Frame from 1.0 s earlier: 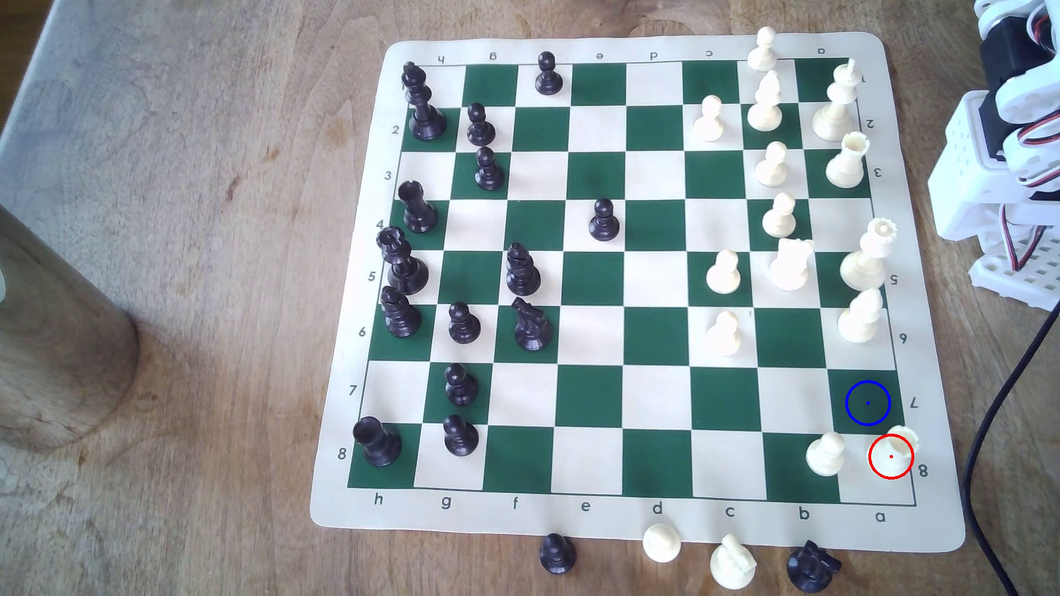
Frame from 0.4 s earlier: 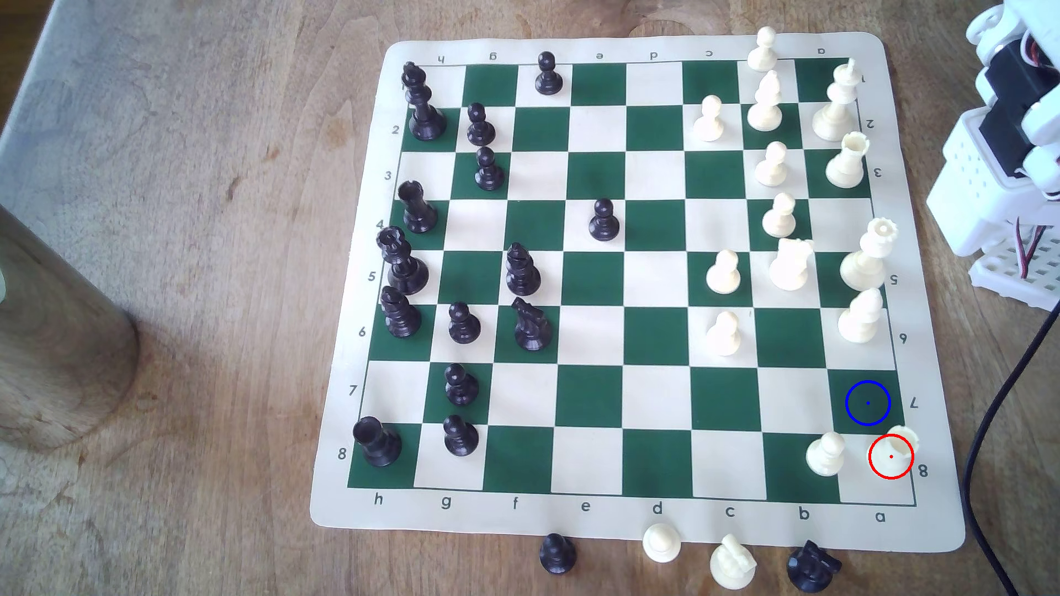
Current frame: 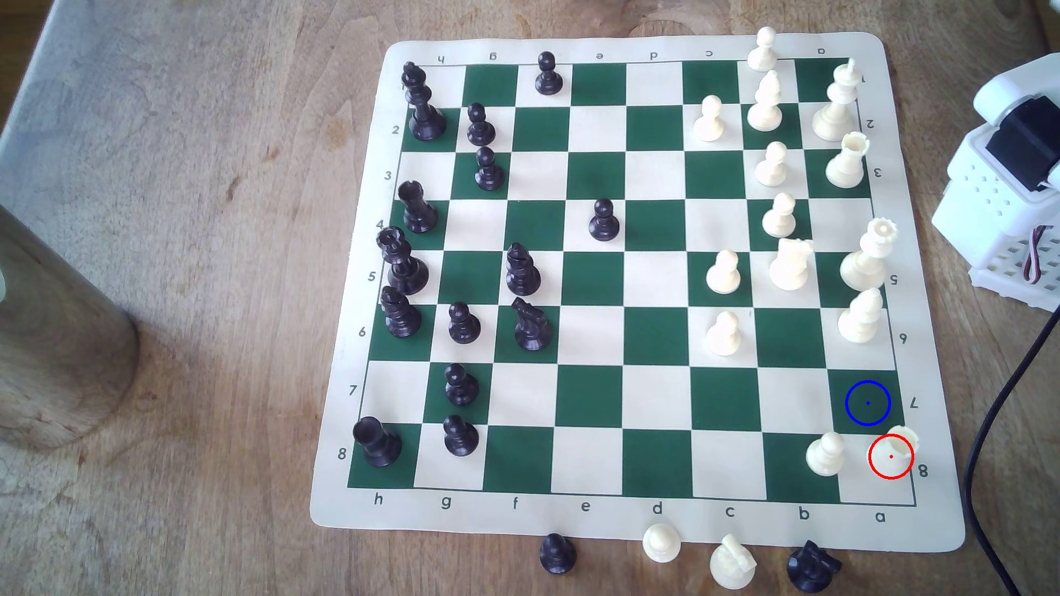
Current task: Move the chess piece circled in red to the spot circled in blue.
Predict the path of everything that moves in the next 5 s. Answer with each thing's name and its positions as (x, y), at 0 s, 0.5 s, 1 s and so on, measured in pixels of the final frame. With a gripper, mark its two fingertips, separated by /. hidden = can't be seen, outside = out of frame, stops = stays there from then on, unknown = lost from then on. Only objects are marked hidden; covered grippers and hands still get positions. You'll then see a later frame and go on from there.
white rook: (894, 450) (894, 450) (894, 450) (894, 450) (894, 450) (894, 450) (894, 450) (894, 450) (893, 445) (888, 420) (882, 394)
gripper: outside (971, 76)/(964, 71) (913, 306)/(893, 291) (936, 350)/(883, 313) (913, 420)/(871, 387) (920, 432)/(882, 401) (920, 451)/(886, 423) (902, 453)/(872, 427) (903, 465)/(883, 448) (910, 468)/(899, 458) (863, 437)/(853, 426)

